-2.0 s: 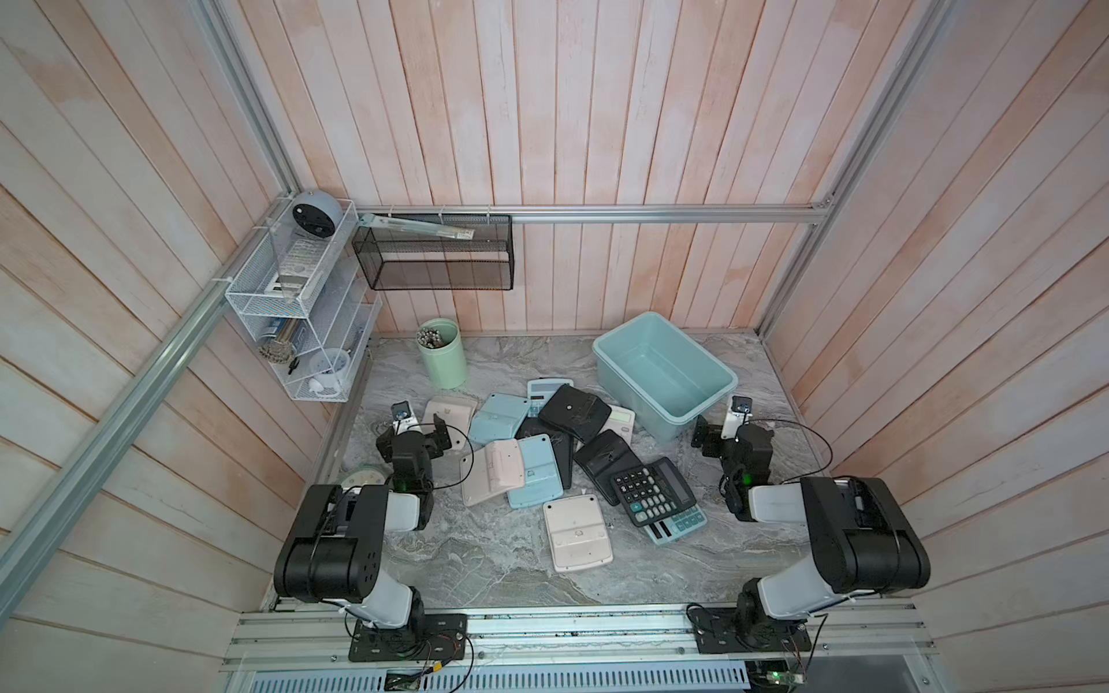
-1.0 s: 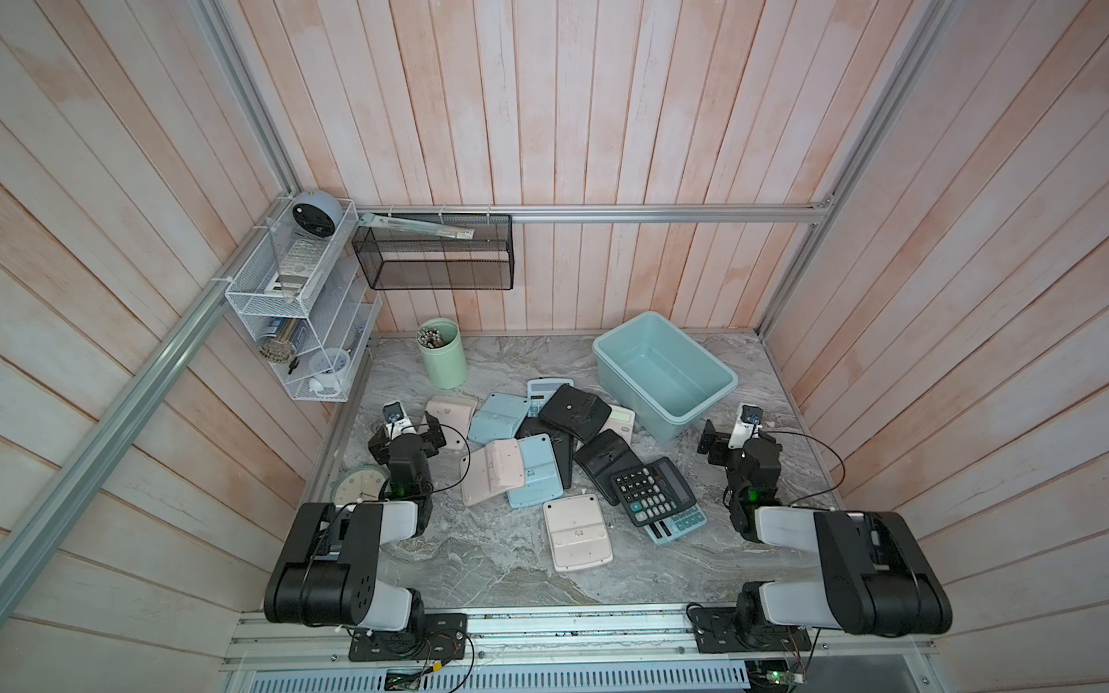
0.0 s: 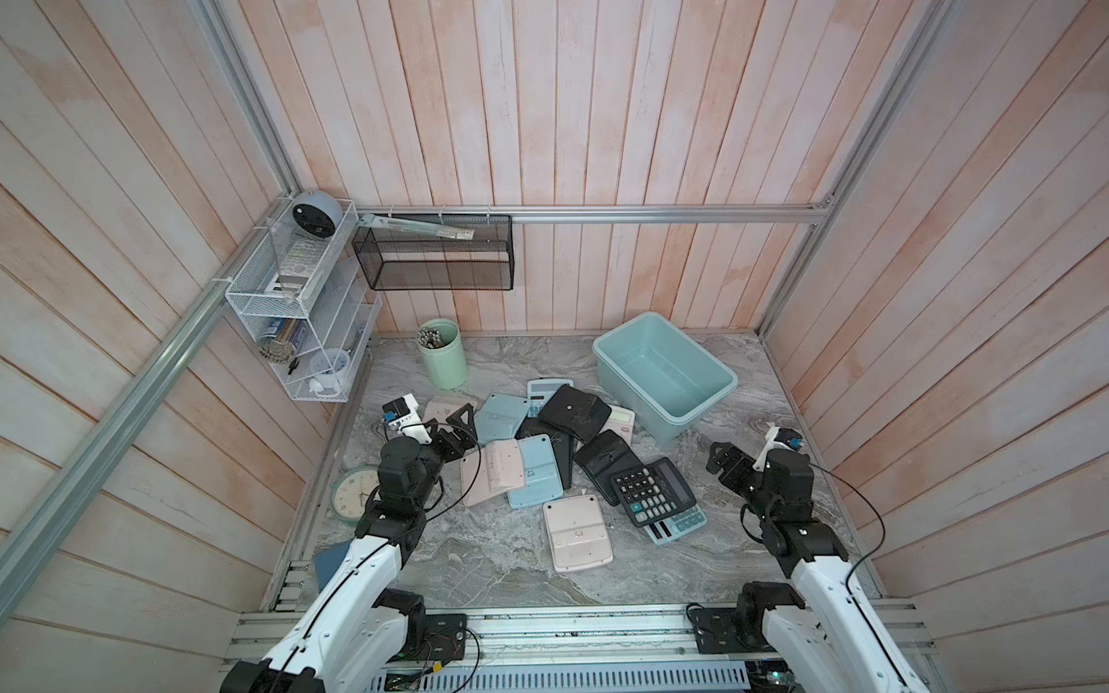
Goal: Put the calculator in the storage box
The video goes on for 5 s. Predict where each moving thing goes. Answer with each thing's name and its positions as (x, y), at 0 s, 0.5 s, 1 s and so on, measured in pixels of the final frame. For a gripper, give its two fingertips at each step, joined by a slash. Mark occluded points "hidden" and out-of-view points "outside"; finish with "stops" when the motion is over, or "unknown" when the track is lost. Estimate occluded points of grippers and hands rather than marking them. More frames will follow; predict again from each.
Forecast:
teal storage box: (664, 374) (664, 374) (664, 374) (665, 372) (665, 372) (670, 377) (679, 386) (692, 401) (702, 409) stops
black calculator with grey keys: (653, 490) (653, 490) (632, 487) (576, 467) (569, 480) stops
light blue calculator: (667, 511) (667, 511) (644, 520) stops
black calculator: (610, 464) (610, 464) (606, 461) (577, 432) stops
black calculator: (574, 412) (574, 412) (572, 411) (549, 397) stops
light blue calculator: (549, 402) (549, 402) (548, 401) (528, 390) stops
pale pink calculator: (610, 428) (610, 428) (609, 426) (594, 404) stops
robot's left gripper: (435, 421)/(469, 406) (444, 436)/(460, 413) (448, 425)/(465, 408) (454, 432)/(474, 414) (450, 433)/(472, 414) (449, 432)/(472, 414) (450, 434)/(473, 416) (446, 433)/(469, 415) (422, 447)/(448, 420) (410, 477)/(434, 442) (421, 485)/(446, 451)
robot's right gripper: (716, 445)/(749, 467) (669, 476)/(702, 497) (616, 466)/(650, 481) (565, 442)/(597, 454) (574, 435)/(612, 435) (629, 388)/(659, 387) (640, 408)/(654, 404) (662, 436)/(669, 435) (633, 422)/(658, 418) (544, 437)/(567, 435) (513, 447)/(535, 449)

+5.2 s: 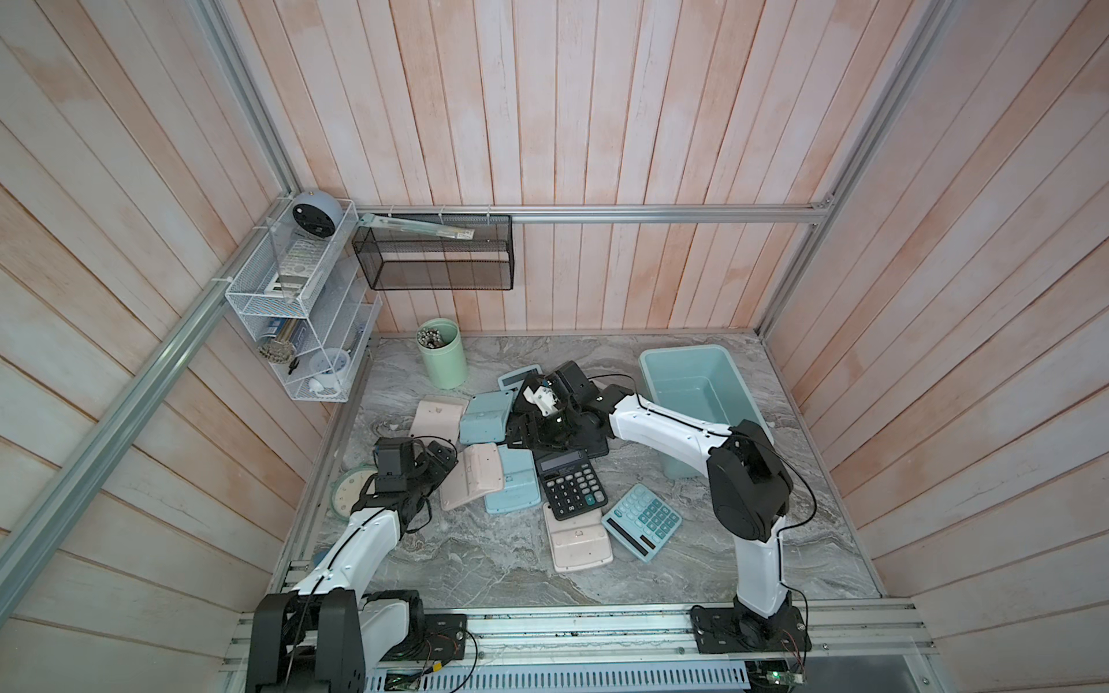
pink calculator: (473, 475) (474, 475) (476, 474) (480, 473) (482, 468) (485, 463) (487, 457) (524, 386) (642, 362) (696, 381) (698, 401)
robot's left gripper: (426, 484)/(451, 451) (433, 485)/(457, 453) (443, 487)/(465, 456) (447, 483)/(467, 452) (457, 483)/(473, 457) (461, 479)/(475, 456) (442, 467)/(460, 444) (420, 466)/(448, 436) (434, 469)/(464, 441) stops
robot's right gripper: (508, 445)/(529, 448) (495, 451)/(515, 455) (486, 455)/(504, 461) (498, 460)/(516, 467) (496, 464)/(512, 472) (498, 462)/(503, 467) (495, 453)/(497, 456) (534, 386)/(536, 389) (663, 364)/(667, 367) (698, 377)/(704, 379) (693, 395)/(700, 395)

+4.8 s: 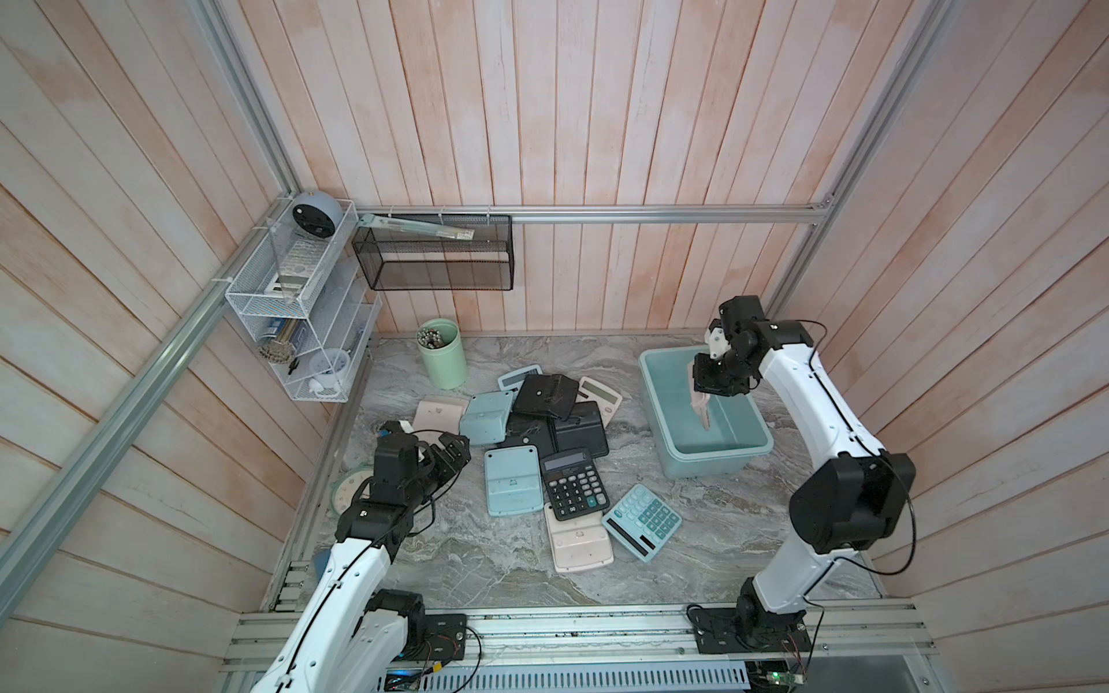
pink calculator: (700, 395) (694, 410) stops
robot's left gripper: (436, 468)/(466, 439) (436, 466)/(466, 437) (437, 466)/(467, 437) (437, 466)/(467, 437) (445, 473)/(473, 444) (455, 480)/(481, 450) (465, 498)/(488, 468) (479, 495)/(496, 468) (485, 491)/(495, 472) (487, 490)/(494, 477) (489, 478)/(491, 474)
robot's right gripper: (696, 388)/(703, 389) (684, 407)/(691, 406) (678, 406)/(684, 406) (671, 403)/(680, 403) (663, 399)/(682, 399) (622, 401)/(643, 399) (553, 450)/(571, 448) (529, 468)/(547, 467) (522, 477)/(540, 477) (514, 477)/(529, 480) (512, 476)/(526, 481)

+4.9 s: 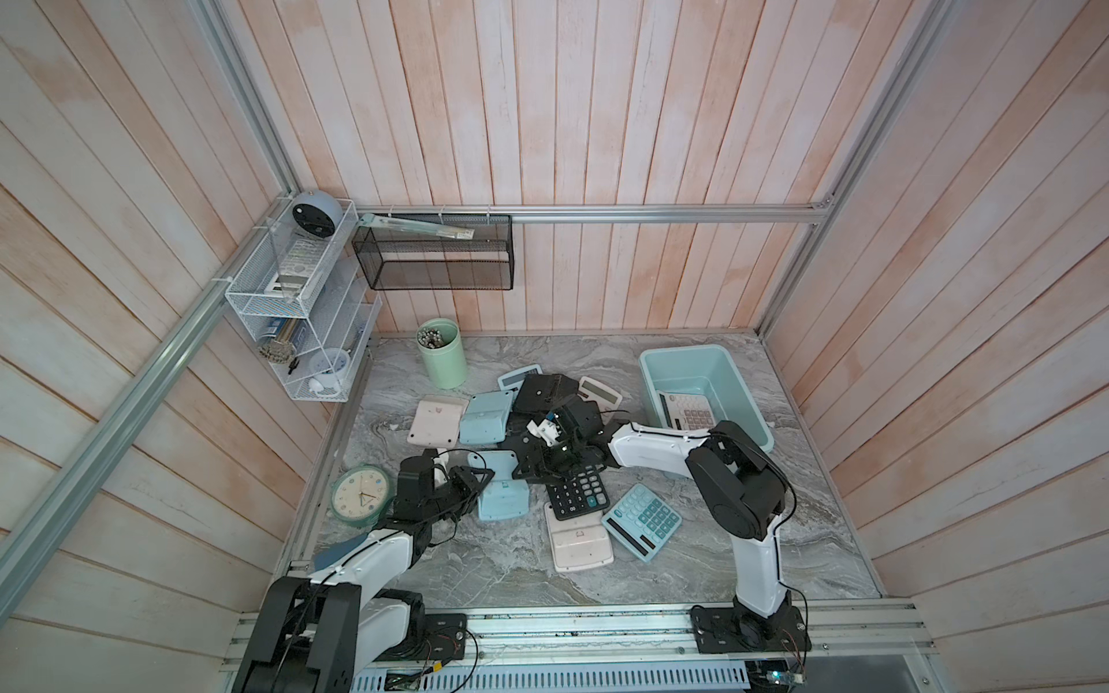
light blue calculator: (499, 485) (492, 480) (485, 463) (510, 445) (543, 450) (558, 454) (560, 450) (577, 441) (646, 430) (702, 421) (704, 421)
robot's left gripper: (489, 481)/(492, 474) (482, 472)/(485, 468) (473, 453)/(478, 450) (508, 446)/(515, 447) (549, 451)/(556, 454) (564, 455)/(570, 459) (566, 451)/(572, 455) (550, 439)/(595, 463) (513, 430)/(564, 443) (500, 443)/(548, 446) (477, 455)/(523, 450)
robot's right gripper: (512, 476)/(526, 481) (517, 466)/(532, 470) (533, 436)/(554, 445) (561, 396)/(589, 420) (571, 395)/(597, 422) (569, 407)/(586, 425) (563, 420)/(572, 429) (581, 413)/(585, 417) (677, 381)/(681, 385) (720, 400)/(726, 403) (721, 399)/(727, 401)

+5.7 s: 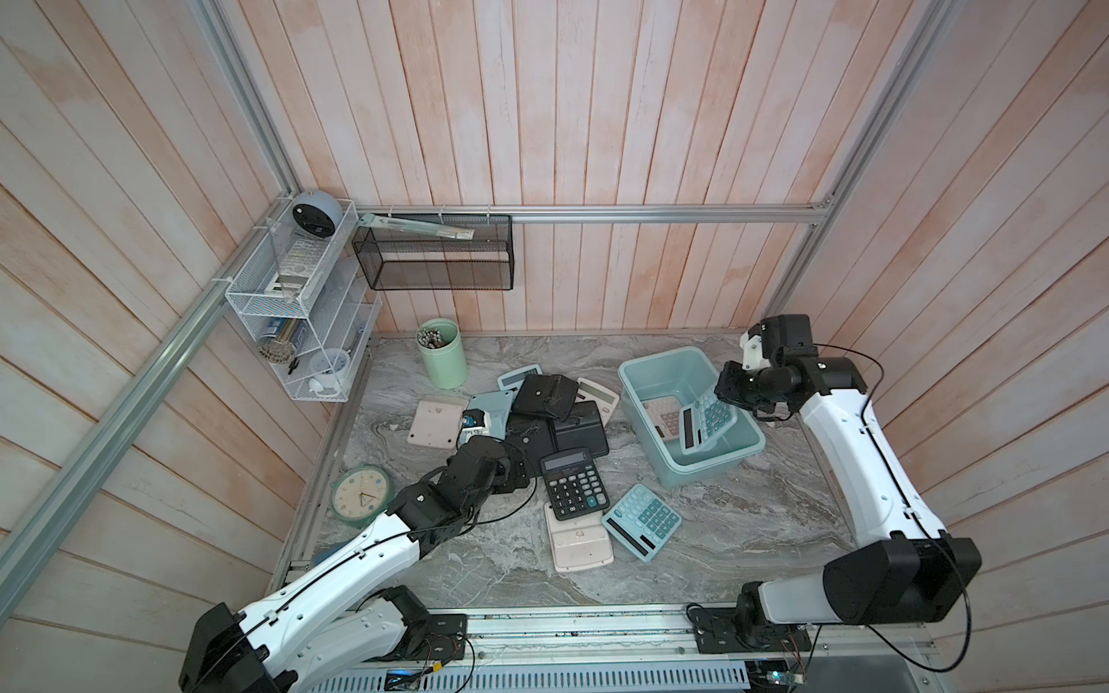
light blue calculator: (707, 421) (697, 440) (693, 452) stops
black calculator with grey keys: (574, 483) (574, 483) (574, 483) (574, 483) (574, 483) (574, 483) (574, 483) (574, 483) (569, 486) (558, 492) (553, 495)
robot's left gripper: (480, 458)/(525, 453) (478, 458)/(523, 452) (474, 458)/(519, 451) (474, 466)/(517, 454) (471, 464)/(512, 450) (464, 468)/(504, 451) (479, 495)/(513, 474) (507, 499)/(530, 473) (520, 483)/(536, 463) (504, 489)/(519, 470) (480, 503)/(499, 486)
robot's right gripper: (716, 390)/(723, 393) (697, 413)/(703, 415) (688, 433)/(694, 434) (689, 434)/(698, 435) (698, 433)/(721, 437) (684, 423)/(710, 429) (641, 422)/(665, 421) (595, 451)/(620, 448) (577, 459)/(600, 456) (541, 466)/(560, 464) (537, 460)/(555, 457)

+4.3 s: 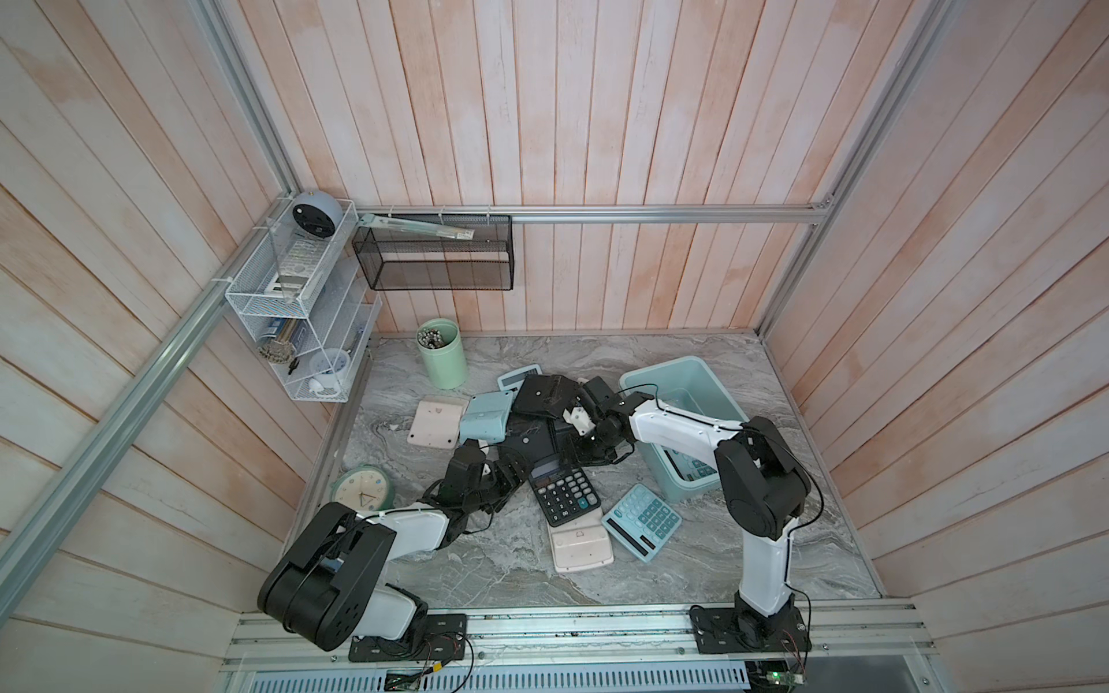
black calculator with grey keys: (561, 490) (553, 495) (553, 495) (551, 497) (544, 491) (535, 481) (522, 466) (526, 462) (538, 463) (545, 461) (549, 459)
robot's left gripper: (517, 484)/(532, 465) (481, 495)/(500, 478) (499, 523)/(517, 505) (524, 518)/(538, 501) (531, 506)/(538, 493) (534, 496)/(535, 495) (510, 468)/(511, 467) (520, 476)/(521, 476) (532, 473)/(532, 473) stops
robot's right gripper: (560, 466)/(580, 464) (529, 464)/(547, 461) (552, 468)/(571, 464) (559, 486)/(578, 484) (555, 493)/(570, 496) (549, 490)/(561, 494) (565, 447)/(581, 451) (579, 413)/(594, 413) (579, 418)/(589, 421) (571, 434)/(578, 437) (566, 440)/(569, 442)

